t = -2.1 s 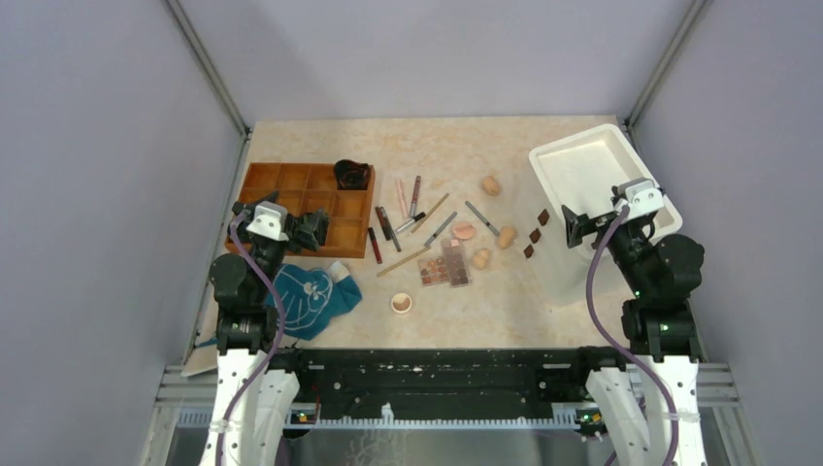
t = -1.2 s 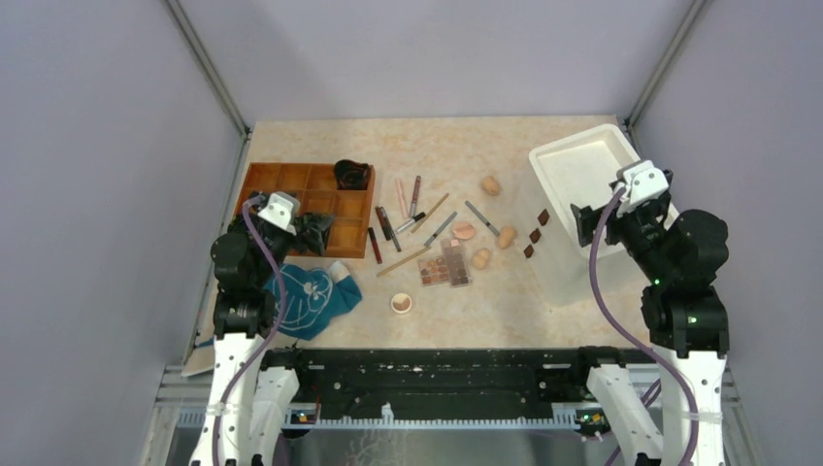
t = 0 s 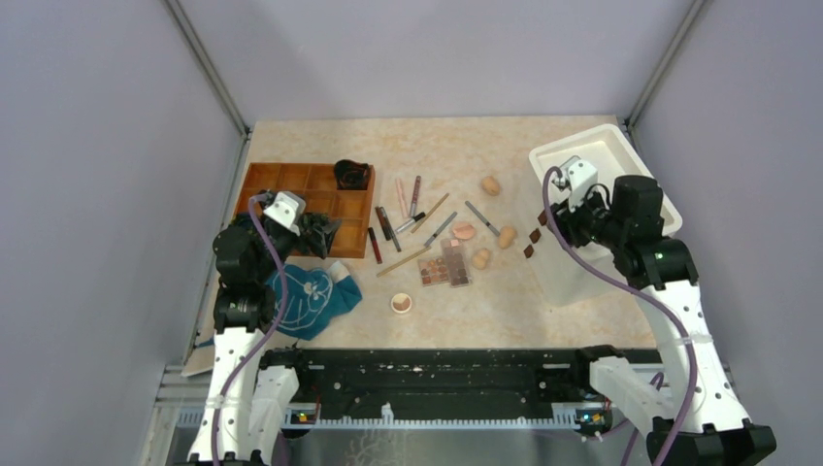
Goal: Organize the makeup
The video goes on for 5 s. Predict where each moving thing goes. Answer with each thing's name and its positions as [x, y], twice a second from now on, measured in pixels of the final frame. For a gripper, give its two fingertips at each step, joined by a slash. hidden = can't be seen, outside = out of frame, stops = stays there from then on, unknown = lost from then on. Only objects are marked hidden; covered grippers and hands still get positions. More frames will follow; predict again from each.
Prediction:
white drawer organizer: [595, 212] [595, 210] [594, 200] [578, 170] [558, 163] [543, 170] stops
beige makeup sponge: [490, 185] [490, 185] [490, 185] [490, 185] [480, 193] [467, 203] [464, 206] [464, 206] hidden hidden hidden
robot's left gripper: [305, 196]/[340, 218] [314, 197]/[346, 219] [351, 194]/[375, 219] [365, 192]/[388, 219] [365, 193]/[389, 220] [390, 191]/[411, 218] [432, 183]/[450, 211] [465, 220]/[479, 240] [483, 218]/[496, 232] [492, 223]/[500, 231] [497, 227]/[497, 227]
robot's right gripper: [549, 223]/[566, 210] [551, 211]/[559, 204] [551, 198]/[559, 191] [536, 161]/[543, 155] [520, 166]/[525, 159] [509, 176]/[514, 171] [506, 175]/[515, 168] [509, 187]/[534, 167] [525, 191]/[550, 172] [526, 194]/[551, 174] [527, 198]/[553, 177]

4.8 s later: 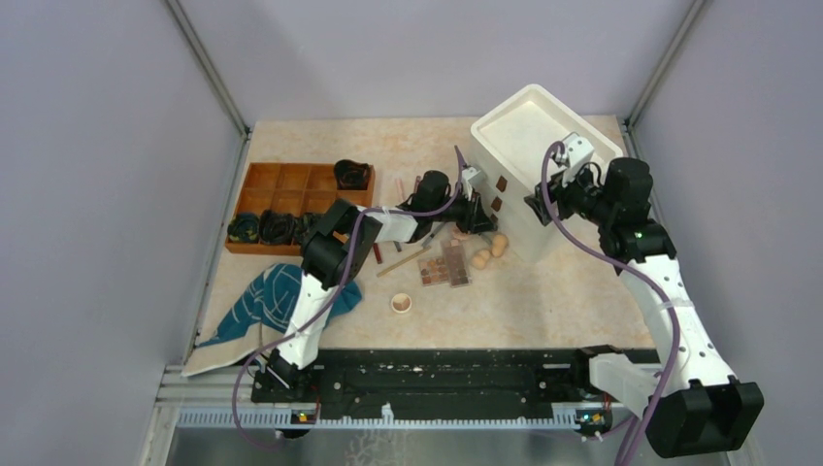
white drawer organizer: [541, 170] [540, 170] [544, 166] [550, 163] [555, 161] [557, 160] [552, 164] [543, 172] [536, 178] [550, 175] [565, 173]
square eyeshadow palette: [433, 270] [433, 270] [433, 270] [433, 270] [433, 270] [433, 270] [430, 270] [412, 273] [395, 275] stops
long brown eyeshadow palette: [455, 263] [455, 263] [455, 263] [455, 263] [455, 263] [455, 263] [453, 264] [436, 269] [420, 273] stops
beige makeup sponge: hidden hidden hidden hidden hidden hidden [451, 210] [442, 206] [433, 202] stops
beige makeup sponge: [498, 245] [495, 248] [498, 256] [497, 256] [496, 255] [496, 255] [488, 258] [464, 260] [445, 259] stops
beige makeup sponge: [481, 259] [478, 260] [481, 265] [481, 265] [481, 265] [481, 265] [477, 270] [465, 273] [456, 273] stops
round pink puff: [462, 232] hidden hidden hidden hidden hidden hidden hidden [423, 242] stops
grey makeup pencil: [473, 228] hidden hidden [473, 230] [473, 230] [473, 230] [467, 234] [452, 233] [441, 230] stops
grey makeup brush: [438, 229] [436, 229] [433, 232] [433, 232] [433, 232] [431, 233] [429, 234] [423, 233] stops
robot's left gripper: [496, 225]/[498, 227] [493, 229]/[493, 229] [488, 234]/[488, 234] [486, 234]/[486, 234] [484, 231]/[484, 231] [481, 229]/[484, 233] [471, 223]/[482, 241] [418, 202]/[430, 223] [411, 209]/[423, 233] [409, 208]/[422, 233] [397, 203]/[412, 231]
robot's right gripper: [527, 196]/[552, 177] [523, 197]/[546, 175] [535, 181]/[541, 175] [543, 174]/[549, 170] [549, 168]/[556, 164] [539, 181]/[568, 162] [528, 196]/[556, 170] [495, 217]/[512, 184] [501, 201]/[516, 178] [546, 195]/[558, 181] [544, 206]/[574, 174]

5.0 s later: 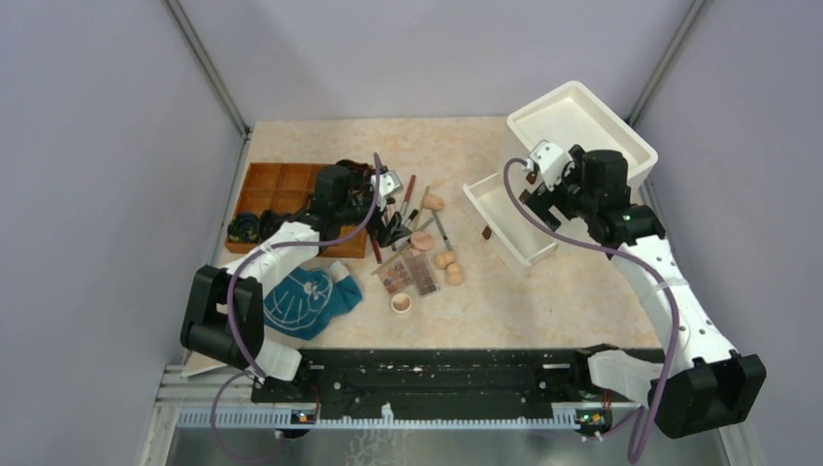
robot's left gripper: [396, 202]/[411, 231] [382, 223]/[395, 256] [387, 270]/[387, 306] [405, 292]/[396, 324] [409, 296]/[402, 317] [431, 260]/[428, 280] [477, 185]/[482, 204] [497, 183]/[505, 198] [494, 195]/[503, 210] [492, 191]/[502, 207] [489, 187]/[504, 212]
robot's right gripper: [543, 206]/[574, 175] [490, 219]/[511, 180] [443, 254]/[454, 222] [450, 253]/[462, 222] [459, 247]/[472, 218] [476, 228]/[494, 201] [526, 195]/[556, 172] [549, 188]/[582, 169] stops

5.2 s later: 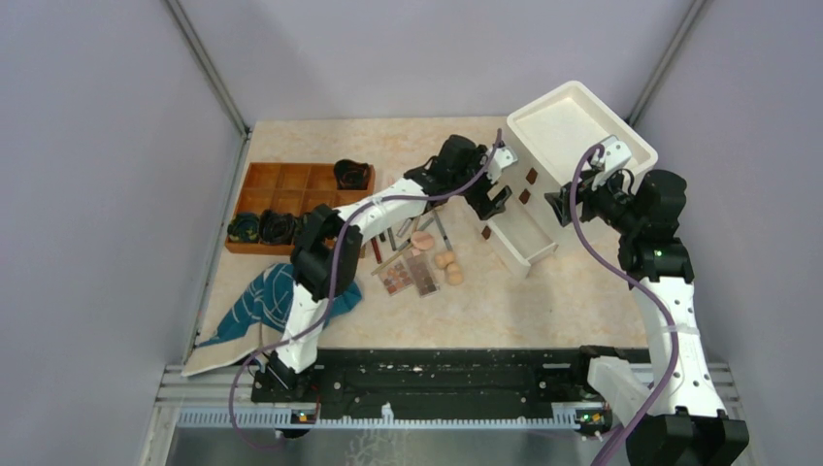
robot's left gripper: [489, 182]/[505, 210] [443, 220]/[450, 256] [397, 263]/[402, 298] [383, 267]/[386, 301] [386, 272]/[389, 305] [393, 267]/[396, 300] [399, 262]/[401, 295] [399, 260]/[400, 293] [396, 265]/[397, 297] stops

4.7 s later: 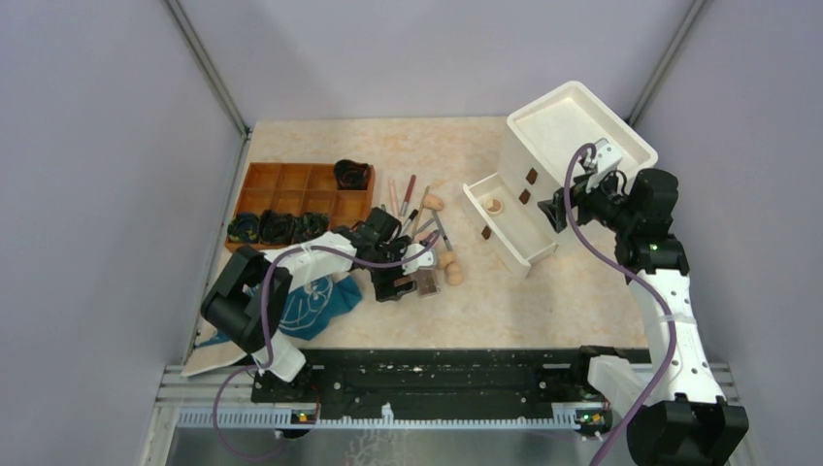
square eyeshadow palette: [401, 278] [411, 257] [430, 233] [482, 202] [509, 209] [510, 214] [510, 218] [509, 223] stops
robot's left gripper: [395, 269]/[399, 299] [395, 270]/[397, 295] [429, 222]/[433, 249] [481, 188]/[491, 210] [501, 206]/[513, 225] [498, 205]/[511, 224] [498, 205]/[512, 228] [501, 205]/[515, 232] [464, 220]/[466, 258] [433, 265]/[412, 298] [439, 276]/[409, 296]

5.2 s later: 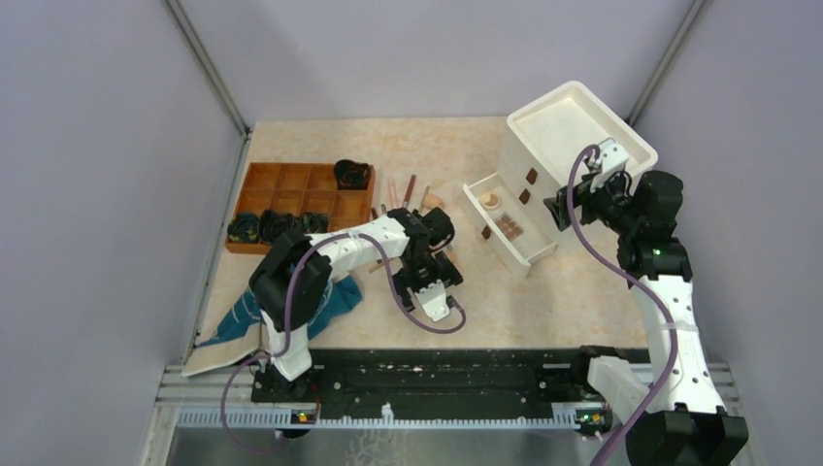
robot's left gripper: [442, 279]/[410, 296] [440, 282]/[411, 292] [438, 289]/[417, 296] [436, 312]/[416, 321] [455, 282]/[435, 293] [498, 250]/[478, 259] [526, 237]/[506, 247] [533, 229]/[516, 242] [528, 226]/[513, 240] [532, 221]/[512, 240] [534, 218]/[512, 241]

